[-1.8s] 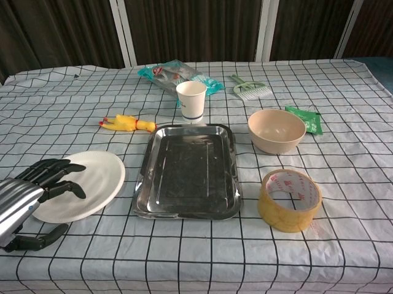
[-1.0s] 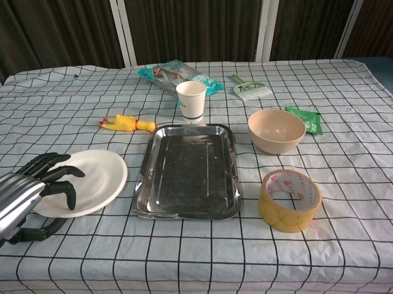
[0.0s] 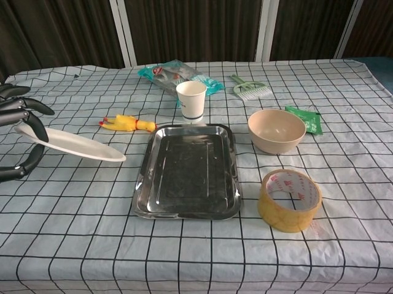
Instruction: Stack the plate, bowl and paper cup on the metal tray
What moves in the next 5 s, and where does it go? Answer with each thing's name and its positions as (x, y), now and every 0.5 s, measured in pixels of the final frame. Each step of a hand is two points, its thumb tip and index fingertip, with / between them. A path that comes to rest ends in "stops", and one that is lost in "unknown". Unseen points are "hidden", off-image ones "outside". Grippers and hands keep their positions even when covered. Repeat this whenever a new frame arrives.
white paper plate: (70, 143) (129, 137) (171, 143) (179, 160) (174, 166) (172, 168) (172, 171) (170, 176) (170, 176) (170, 176) (174, 176)
left robot hand: (41, 145)/(46, 141) (103, 134)/(107, 131) (149, 142)/(153, 139) (157, 170)/(161, 166) (149, 183)/(153, 178) (147, 189)/(154, 180) (146, 195)/(158, 171) (142, 203)/(155, 163) (120, 190)/(135, 160) (104, 184)/(121, 166) (107, 187)/(124, 172)

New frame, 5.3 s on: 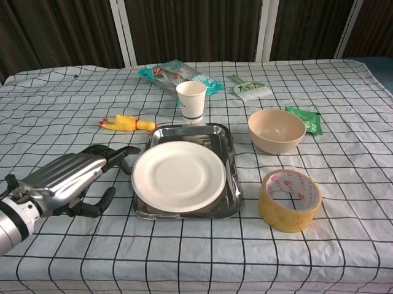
beige bowl: (276, 131) (276, 131) (276, 131) (276, 131) (278, 131) (280, 131) (278, 131) (277, 131) (272, 126) (256, 112) (206, 131)
left robot hand: (112, 189)/(130, 173) (118, 183)/(133, 168) (77, 169)/(94, 129) outside outside outside outside outside outside outside outside
right robot hand: outside outside outside (391, 98)/(364, 66) (314, 128)/(297, 106) (295, 141)/(281, 124) (300, 142)/(286, 125) (301, 145)/(292, 132) (289, 141)/(288, 134) (269, 129)/(268, 120) (221, 149)/(219, 141)

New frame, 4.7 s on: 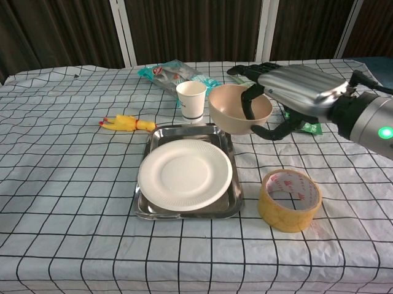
beige bowl: (240, 109) (183, 146) (171, 159) stops
white paper cup: (192, 102) (192, 102) (192, 102) (192, 102) (192, 102) (192, 102) (192, 102) (192, 102) (191, 98) (180, 86) (166, 97)
right robot hand: (252, 127)/(251, 119) (200, 164)/(198, 156) (190, 175)/(186, 170) (206, 130)/(197, 117) (219, 93)/(206, 72) (211, 98)/(202, 77) (199, 106)/(194, 90) (195, 107)/(193, 96) (194, 96)/(193, 90) (184, 81)/(183, 73) (173, 90)/(171, 82)

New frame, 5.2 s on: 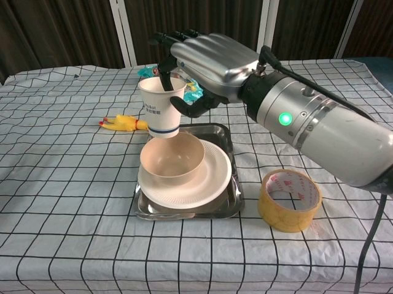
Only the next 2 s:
white paper cup: (163, 107) (175, 141) (175, 154) stops
right robot hand: (172, 99)/(169, 91) (185, 137)/(181, 130) (188, 152)/(184, 148) (194, 154)/(166, 132) outside

